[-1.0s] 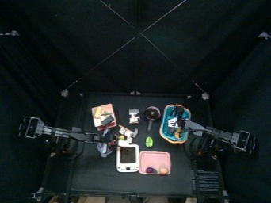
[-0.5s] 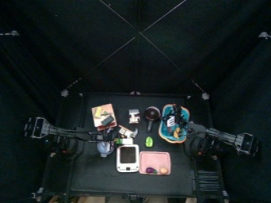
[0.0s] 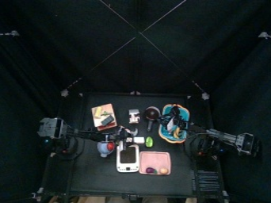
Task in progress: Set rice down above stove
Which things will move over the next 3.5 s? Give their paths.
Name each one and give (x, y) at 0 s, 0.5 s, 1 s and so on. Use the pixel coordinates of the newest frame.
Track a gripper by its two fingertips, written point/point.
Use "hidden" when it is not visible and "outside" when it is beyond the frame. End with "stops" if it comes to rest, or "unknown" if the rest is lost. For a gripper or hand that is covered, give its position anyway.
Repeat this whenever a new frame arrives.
white rice box: (139, 140) (140, 137) (142, 134) (143, 132) (142, 134) (142, 135) stops
left gripper: (138, 137)/(138, 143) (139, 134)/(140, 139) (140, 132)/(143, 136) (141, 130)/(145, 134) (140, 132)/(144, 137) stops
right gripper: (158, 118)/(157, 120) (159, 119)/(158, 121) (161, 120)/(160, 122) stops

